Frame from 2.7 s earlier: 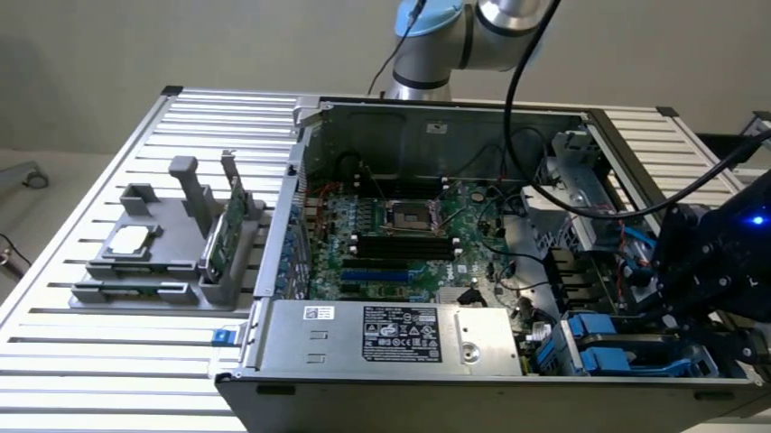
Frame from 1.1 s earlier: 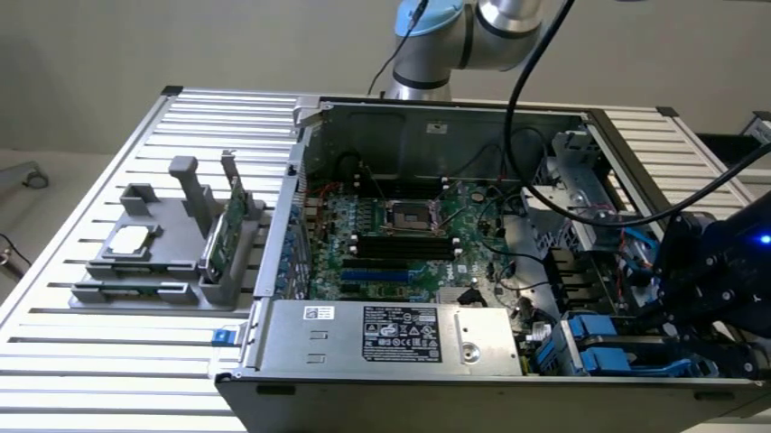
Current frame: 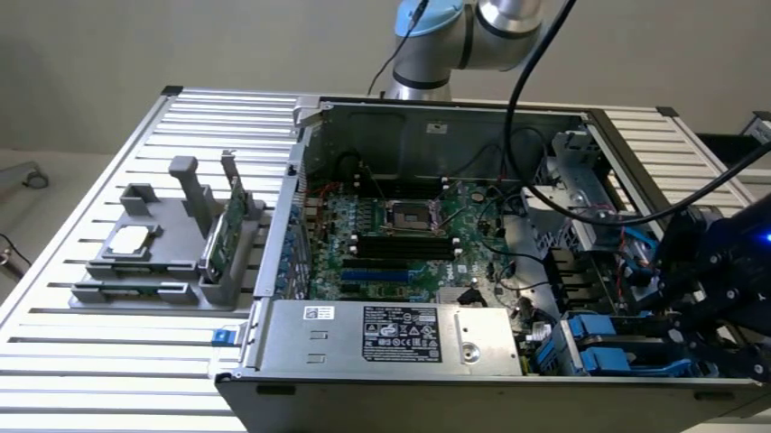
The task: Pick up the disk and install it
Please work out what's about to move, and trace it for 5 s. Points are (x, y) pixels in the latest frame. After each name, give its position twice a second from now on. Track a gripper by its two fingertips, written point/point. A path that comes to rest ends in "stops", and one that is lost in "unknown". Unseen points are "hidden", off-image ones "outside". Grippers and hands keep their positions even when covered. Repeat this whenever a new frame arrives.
gripper: (645, 332)/(640, 317) (652, 331)/(644, 308) (656, 327)/(647, 303) (649, 325)/(641, 301) (634, 324)/(627, 300) (630, 324)/(622, 300) (630, 324)/(622, 300) (630, 324)/(622, 300) (628, 324)/(620, 300) (619, 318)/(611, 295) (610, 308)/(602, 285)

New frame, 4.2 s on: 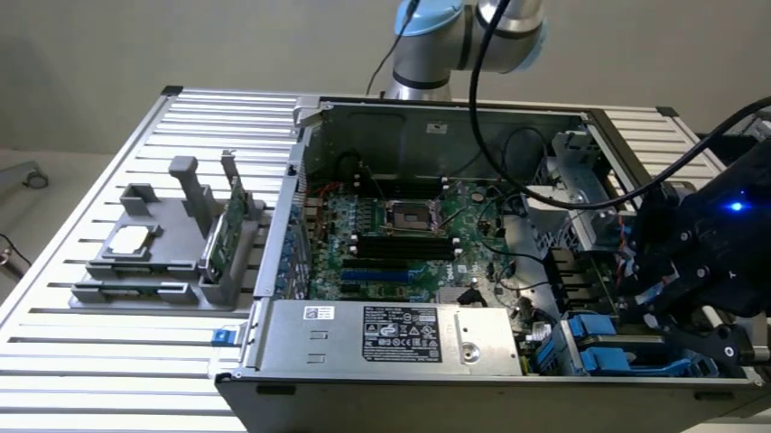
gripper: (625, 323)/(618, 299) (614, 315)/(606, 291) (609, 302)/(602, 279) (609, 293)/(602, 271) (614, 293)/(605, 272) (618, 292)/(608, 272) (619, 290)/(609, 270) (620, 285)/(610, 266) (623, 283)/(613, 264) stops

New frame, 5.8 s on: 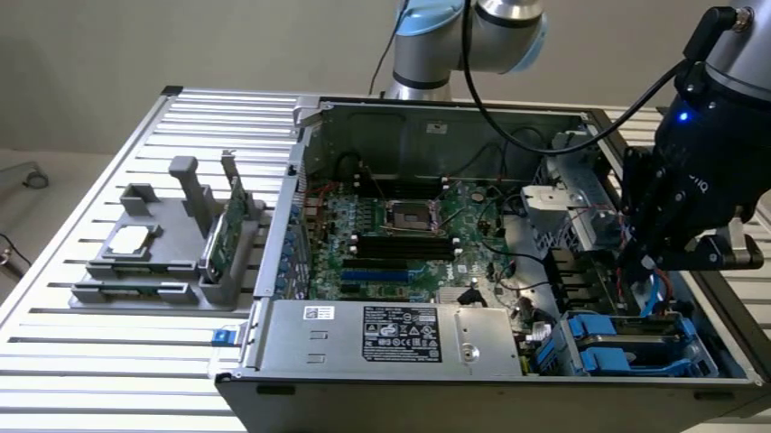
gripper: (626, 278)/(623, 272) (626, 280)/(623, 274) (627, 289)/(623, 283) (625, 293)/(621, 287) (623, 297)/(620, 291) (624, 302)/(621, 296) (627, 309)/(624, 303) (627, 316)/(624, 309) (626, 318)/(623, 311) stops

